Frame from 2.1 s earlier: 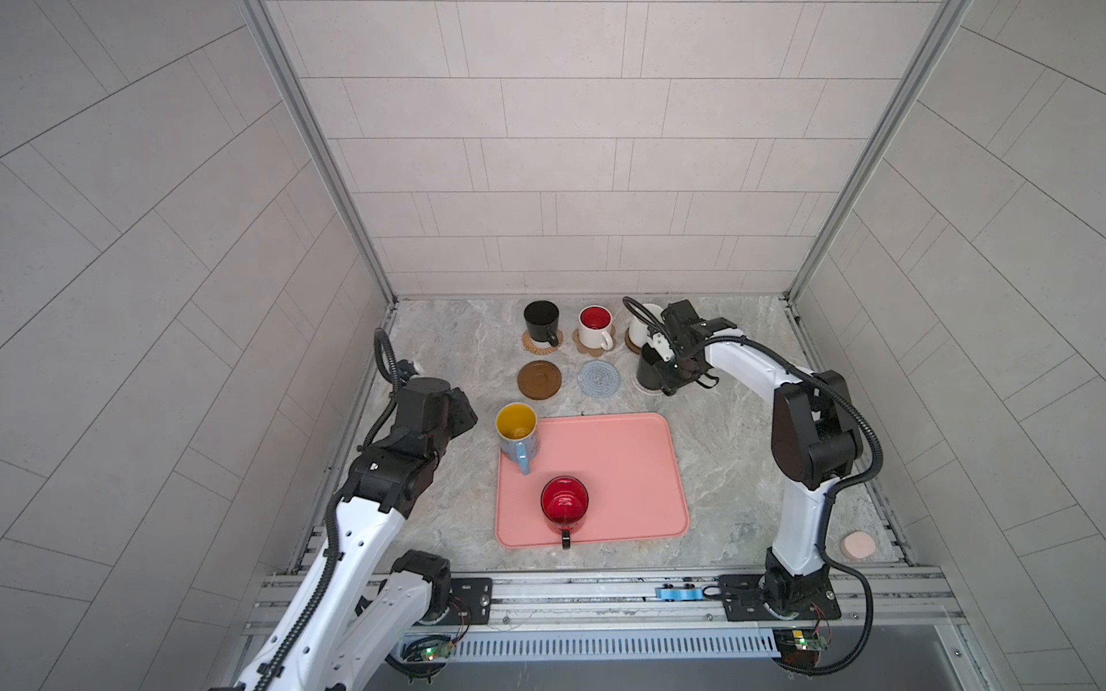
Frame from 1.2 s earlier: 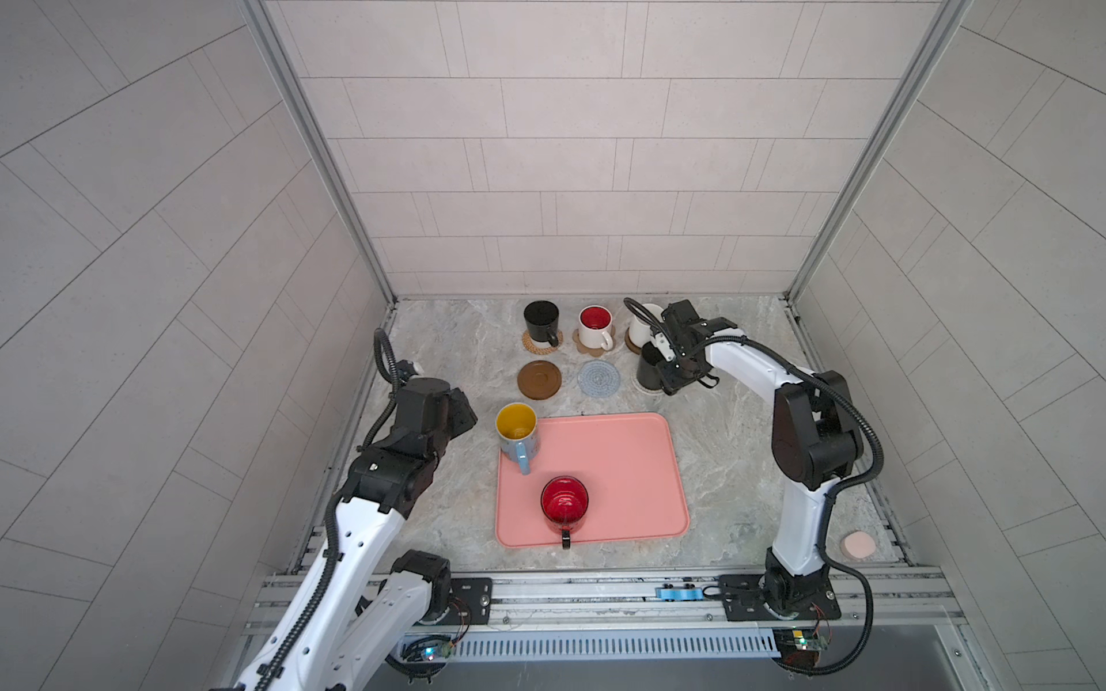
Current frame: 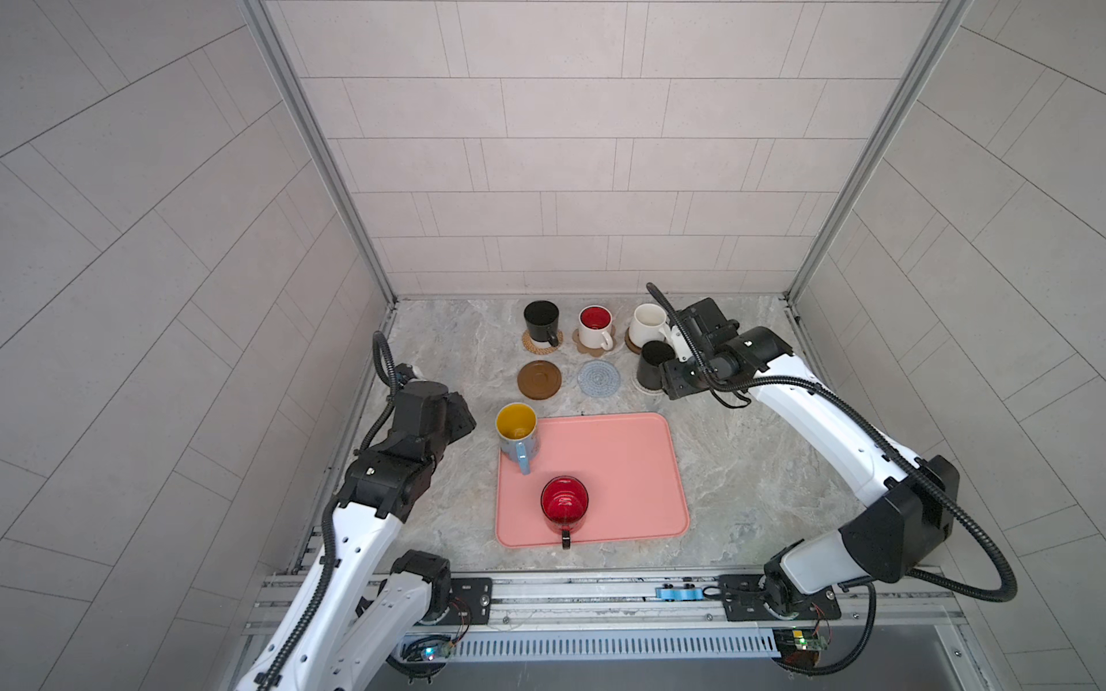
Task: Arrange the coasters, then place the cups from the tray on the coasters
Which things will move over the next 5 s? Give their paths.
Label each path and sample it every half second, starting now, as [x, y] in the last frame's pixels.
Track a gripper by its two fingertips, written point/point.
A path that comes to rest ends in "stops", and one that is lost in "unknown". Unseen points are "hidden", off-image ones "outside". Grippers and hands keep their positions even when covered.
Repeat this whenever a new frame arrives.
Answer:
red mug: [565, 504] [565, 504] [565, 504] [565, 504] [565, 504] hidden hidden hidden [571, 490] [575, 483] [575, 482]
right gripper: [674, 361]/[684, 378] [653, 393]/[661, 412] [616, 433]/[621, 454] [578, 470]/[585, 491] [560, 494]/[568, 515] [551, 508]/[558, 529] [551, 510]/[557, 530] [558, 507]/[565, 526] [571, 497]/[578, 511] [577, 491]/[583, 501] [577, 492]/[582, 499]

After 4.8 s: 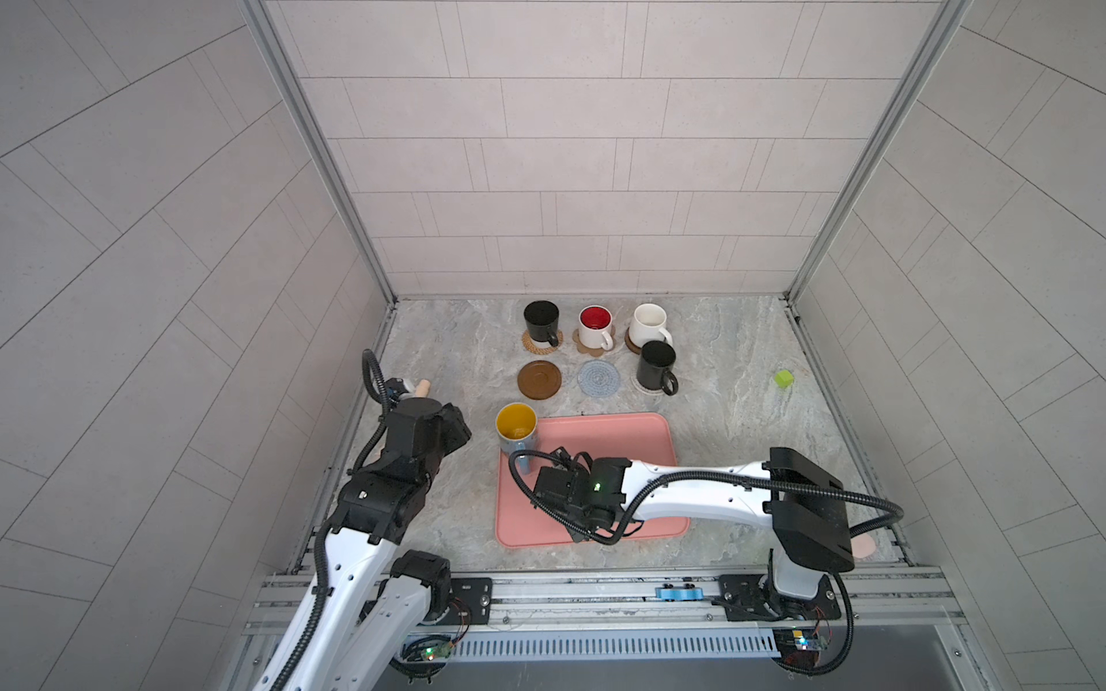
red mug: [575, 482] [575, 482] [575, 482] [576, 480] [578, 469] [580, 458] [582, 449] [585, 436] [588, 421] [589, 406] [592, 391]
right gripper: [577, 492]/[582, 499] [577, 492]/[582, 498] [577, 492]/[582, 497] [577, 490]/[583, 495] [582, 478]/[587, 483] [585, 465]/[590, 471] [587, 455]/[592, 460] [590, 439]/[596, 444] [594, 423]/[599, 428] [596, 407]/[601, 413] [599, 392]/[604, 397]

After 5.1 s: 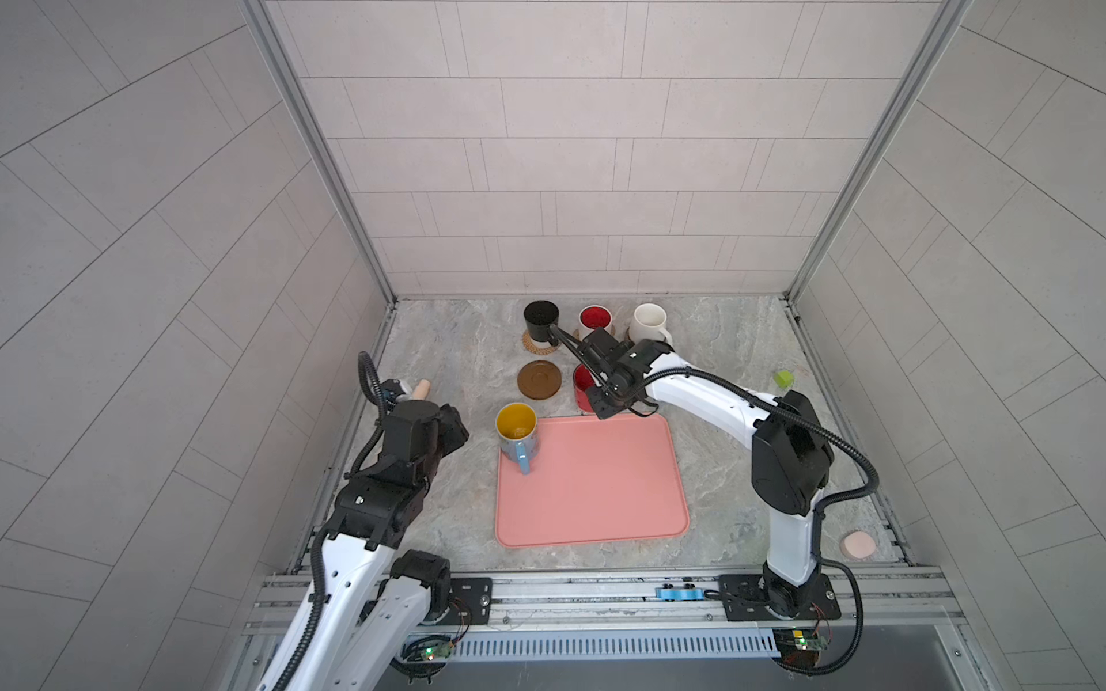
red mug: [593, 389] [595, 379] [597, 371] stops
left gripper: [425, 432]/[449, 437] [425, 432]/[449, 437] [424, 432]/[448, 437] [423, 432]/[447, 438] [422, 434]/[446, 439] [422, 434]/[446, 439] [421, 434]/[446, 439] [420, 434]/[444, 439] [420, 434]/[444, 439] [428, 435]/[452, 442] [465, 439]/[488, 452]
right gripper: [600, 389]/[605, 394] [601, 378]/[606, 383] [602, 370]/[607, 375] [603, 365]/[608, 370] [603, 365]/[608, 370] [603, 365]/[608, 370] [603, 364]/[609, 371] [600, 363]/[612, 375] [608, 356]/[620, 371] [632, 353]/[643, 370] [646, 360]/[656, 377]

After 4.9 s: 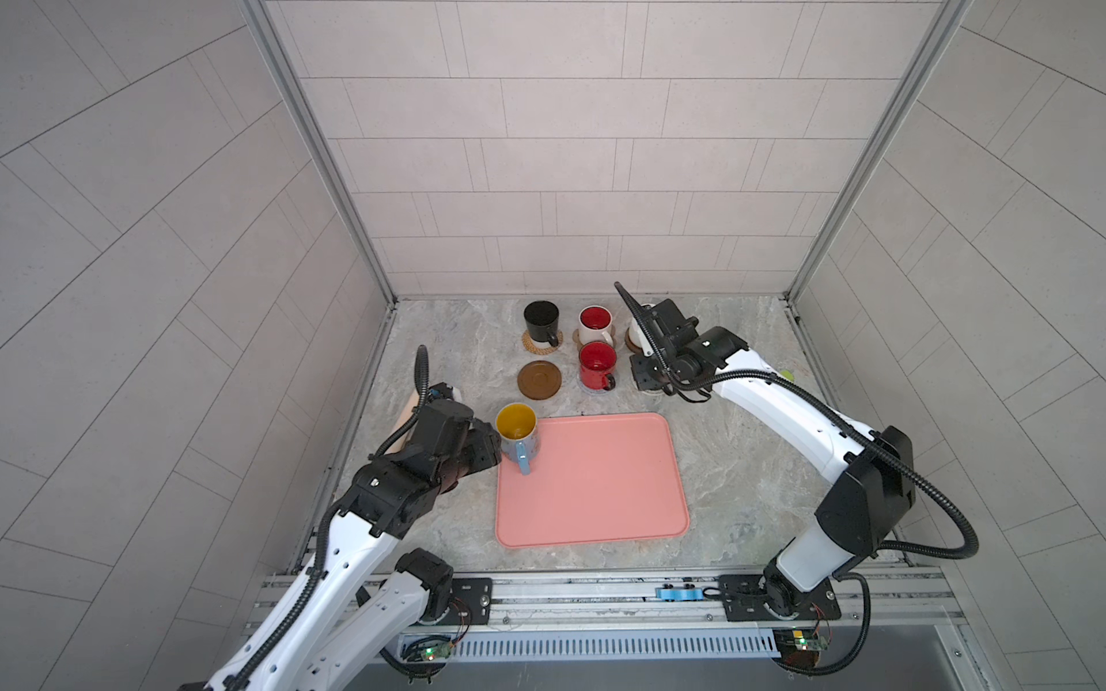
left gripper: [458, 439]/[482, 451] [491, 440]/[512, 455] [506, 441]/[525, 456] [511, 441]/[528, 455] [512, 440]/[529, 454] [513, 439]/[527, 453] [516, 439]/[526, 451] [520, 440]/[524, 446] stops
right gripper: [645, 359]/[655, 377] [652, 362]/[662, 379] [657, 367]/[668, 384] [660, 368]/[670, 385] [660, 368]/[671, 386] [662, 371]/[672, 388] stops

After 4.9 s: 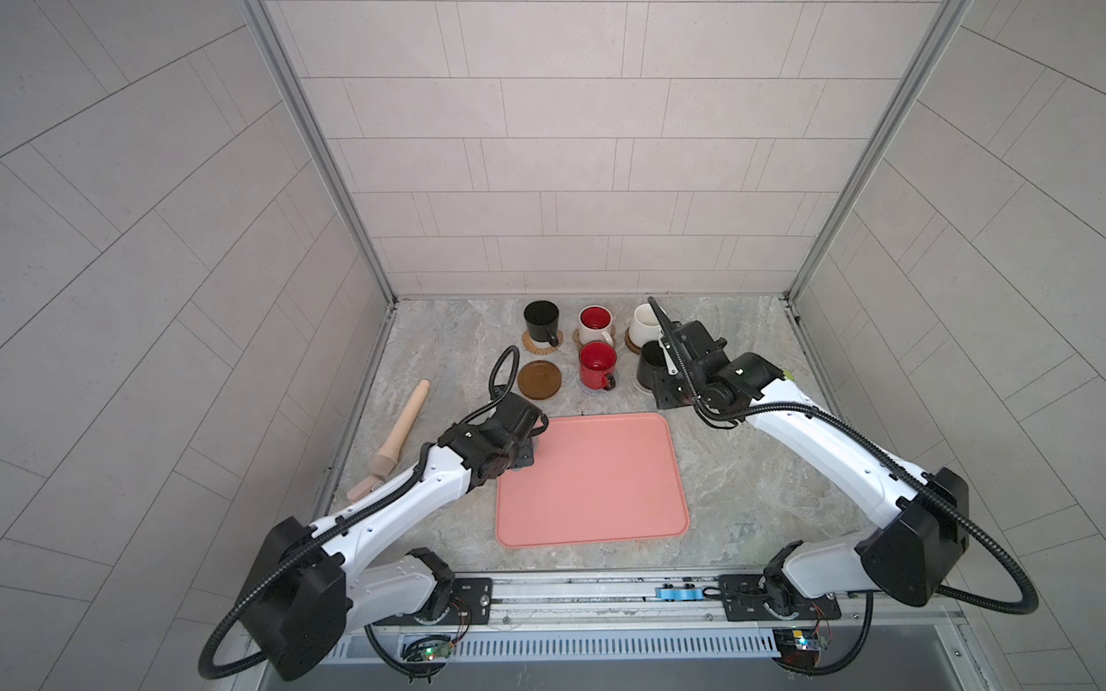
blue mug with yellow interior: hidden hidden hidden [527, 418] [528, 417] [529, 415] [529, 403] [530, 391] [532, 374] [534, 357] [537, 353]
left gripper: [515, 439]/[518, 444] [517, 436]/[520, 441] [522, 428]/[525, 433] [527, 424]/[530, 429] [530, 422]/[533, 427] [531, 418]/[534, 423] [531, 405]/[534, 410] [533, 392]/[536, 398] [536, 375]/[539, 380] [538, 356]/[541, 361] [541, 351]/[544, 357]

